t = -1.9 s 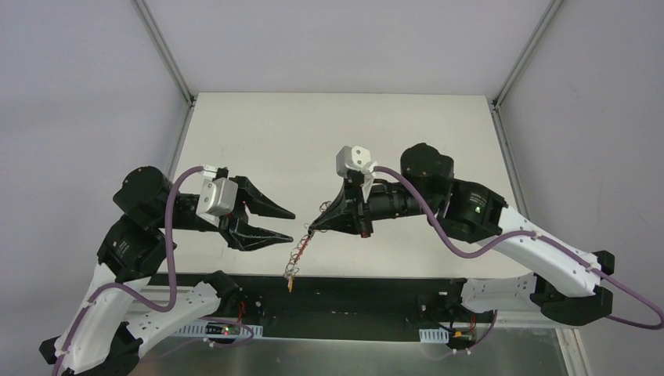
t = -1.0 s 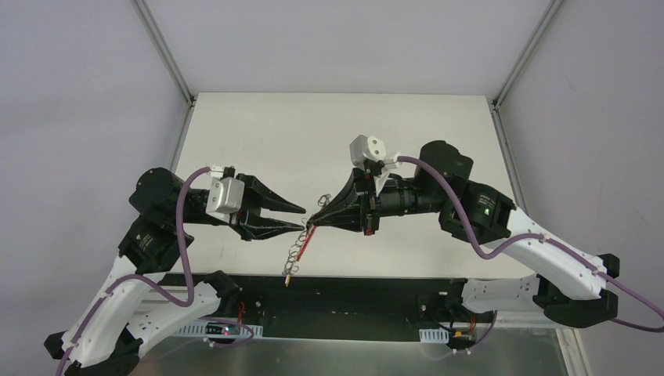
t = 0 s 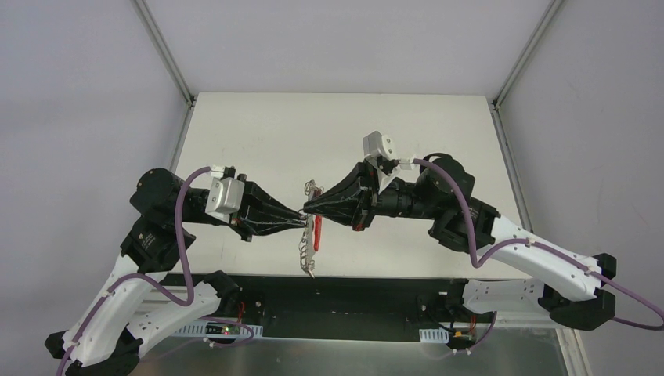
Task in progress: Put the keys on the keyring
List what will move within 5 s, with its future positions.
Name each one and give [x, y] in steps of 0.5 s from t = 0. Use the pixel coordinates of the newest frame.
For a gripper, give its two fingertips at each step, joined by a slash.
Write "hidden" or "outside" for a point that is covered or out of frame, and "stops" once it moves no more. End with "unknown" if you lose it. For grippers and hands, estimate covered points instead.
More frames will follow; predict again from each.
metal keyring holder with red handle: [311, 226] [310, 226] [308, 226] [309, 224] [310, 225] [309, 232] [308, 236] stops
key with yellow tag: [310, 273] [311, 274] [302, 274] [299, 270] [299, 272] [297, 276] [298, 279] [307, 286] [309, 289] [318, 284] [317, 286]
key with black head: [305, 216] [305, 218] [304, 224] [302, 243] [302, 243] hidden hidden hidden hidden hidden hidden
key with blue tag: [316, 193] [315, 194] [315, 194] hidden [325, 200] [322, 210] [318, 217] hidden hidden hidden hidden
robot's left gripper: [307, 218]/[306, 223] [307, 211]/[305, 225] [306, 214]/[305, 220] [308, 214]/[308, 215] [309, 213]/[308, 215] [307, 223]/[307, 225] [308, 227]/[308, 229] [307, 229]/[307, 230] [306, 229]/[306, 230] [303, 230]/[303, 231] [294, 217]/[293, 237]
robot's right gripper: [304, 206]/[304, 206] [302, 207]/[302, 207] [302, 209]/[302, 209] [304, 210]/[304, 210] [321, 227]/[321, 212] [333, 236]/[333, 216] [314, 233]/[315, 214] [306, 233]/[307, 216] [303, 229]/[303, 223] [301, 226]/[301, 226] [306, 228]/[306, 228]

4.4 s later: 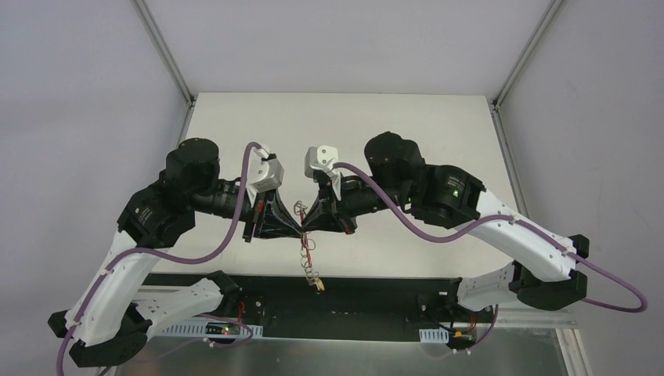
metal keyring holder with red handle: [306, 241] [306, 239] [305, 237] [306, 234] [304, 227] stops
key with yellow tag: [319, 284] [317, 286] [316, 289] [309, 284] [303, 272] [314, 284] [315, 285] [316, 284] [309, 281] stops
robot's left gripper: [304, 231]/[304, 232] [294, 219]/[293, 237] [301, 210]/[300, 231] [303, 216]/[303, 219] [303, 217]/[303, 219] [302, 214]/[300, 228] [301, 214]/[300, 226] [301, 212]/[301, 224] [302, 211]/[301, 223] [303, 211]/[303, 222] [305, 217]/[305, 218]
robot's right gripper: [302, 227]/[302, 226] [305, 230]/[305, 230] [307, 220]/[307, 219] [308, 217]/[308, 217] [309, 207]/[309, 207] [309, 207]/[309, 207] [310, 211]/[310, 211] [313, 213]/[313, 213] [307, 214]/[307, 213] [307, 212]/[307, 212] [308, 208]/[308, 208]

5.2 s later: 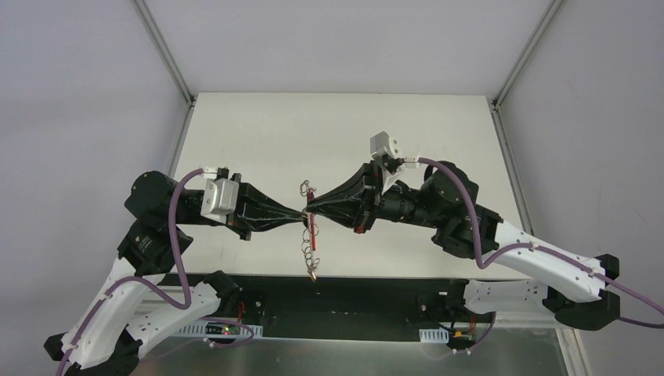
metal keyring holder with red handle: [310, 225] [309, 224] [310, 224] [309, 224] [311, 222] [313, 228] [313, 235] [307, 246] [307, 246] [306, 240] [305, 239]
key with yellow tag: [313, 275] [317, 273] [312, 276] [314, 275] [324, 267] [321, 277] [324, 286] [340, 294] [319, 297] [321, 283] [323, 283]
key with blue tag: [311, 195] [310, 194] [312, 193] [313, 194] [311, 195] [316, 202] [316, 211] [303, 222] hidden hidden hidden
robot's left gripper: [305, 216]/[305, 217] [303, 214]/[303, 215] [304, 203]/[303, 220] [309, 209]/[308, 215] [310, 211]/[309, 213] [308, 209]/[308, 210] [308, 228]/[308, 229] [303, 234]/[302, 235] [303, 232]/[302, 233] stops
robot's right gripper: [307, 204]/[307, 204] [305, 202]/[305, 202] [308, 202]/[308, 202] [307, 203]/[307, 202] [310, 203]/[310, 202] [333, 227]/[335, 206] [345, 245]/[343, 218] [326, 252]/[321, 225] [304, 243]/[302, 224] [304, 240]/[303, 225] [305, 233]/[305, 229]

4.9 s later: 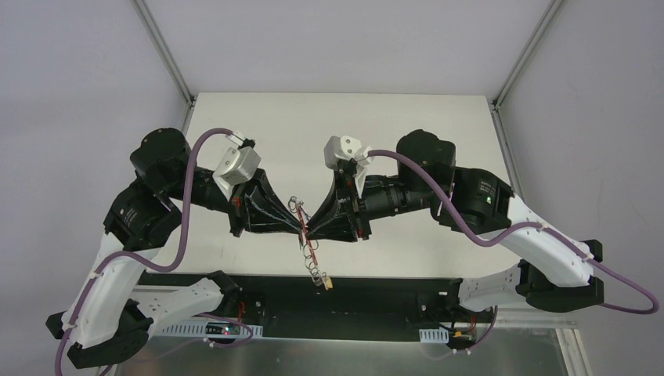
metal keyring holder with red handle: [305, 239] [303, 243] [305, 243] [307, 242] [310, 233] [319, 213] [340, 194] [344, 204] [346, 214] stops
key with yellow tag: [327, 283] [298, 284] [302, 285] [306, 287] [319, 279] [322, 259] [328, 233] [328, 227] [328, 222] stops
key with black head: hidden hidden hidden [303, 241] [305, 233] [313, 208] hidden hidden hidden [351, 196] [351, 196]
robot's left gripper: [303, 227]/[303, 228] [302, 227]/[300, 231] [296, 219]/[290, 243] [301, 209]/[297, 236] [301, 206]/[299, 232] [303, 196]/[307, 218] [291, 194]/[303, 218] [279, 195]/[300, 224] [275, 198]/[297, 225] [275, 198]/[297, 225] [267, 194]/[293, 218]
robot's right gripper: [306, 235]/[305, 228] [304, 233]/[304, 233] [308, 231]/[308, 231] [309, 230]/[309, 230] [312, 223]/[312, 223] [320, 201]/[320, 201] [344, 182]/[344, 182] [355, 185]/[355, 185] [355, 202]/[355, 202] [348, 191]/[356, 194] [343, 165]/[370, 172]

